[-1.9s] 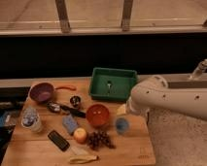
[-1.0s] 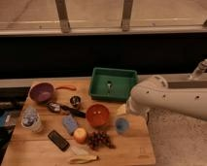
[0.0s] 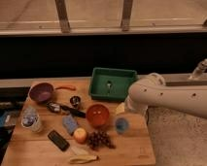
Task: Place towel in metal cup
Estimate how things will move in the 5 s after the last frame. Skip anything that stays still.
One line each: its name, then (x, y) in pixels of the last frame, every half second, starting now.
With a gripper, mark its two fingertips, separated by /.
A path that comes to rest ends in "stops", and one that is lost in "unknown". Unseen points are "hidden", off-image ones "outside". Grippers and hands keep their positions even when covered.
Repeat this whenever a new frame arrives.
robot's right gripper: (118, 114)/(140, 113) (104, 107)/(126, 104) (86, 105)/(106, 98) (73, 106)/(92, 97) (72, 106)/(92, 97) (62, 102)/(80, 91) (41, 103)/(57, 88) (32, 109)/(48, 92) (24, 114)/(38, 96) (12, 123)/(26, 104) (18, 125)/(33, 106)

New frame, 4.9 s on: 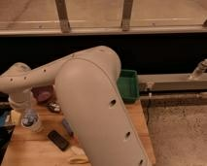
blue and white patterned towel: (30, 117) (30, 117) (31, 118) (30, 118) (29, 119) (28, 117) (36, 104) (52, 95) (69, 91) (74, 99) (74, 100)
robot's right gripper: (17, 126)/(32, 106) (21, 126)/(35, 107) (21, 127)/(35, 108) (24, 123)/(33, 113) (29, 117)/(30, 116) (28, 113)/(29, 112) (30, 100)/(31, 99) (48, 82)/(49, 81) (66, 83)/(68, 83) (73, 94)/(74, 94) (73, 96)/(75, 95)

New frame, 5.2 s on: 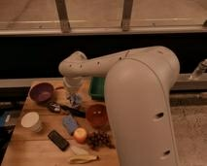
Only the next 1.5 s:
robot's right gripper: (68, 97)/(76, 93) (60, 99)/(78, 90) (60, 96)/(79, 86) (60, 88)/(81, 77)

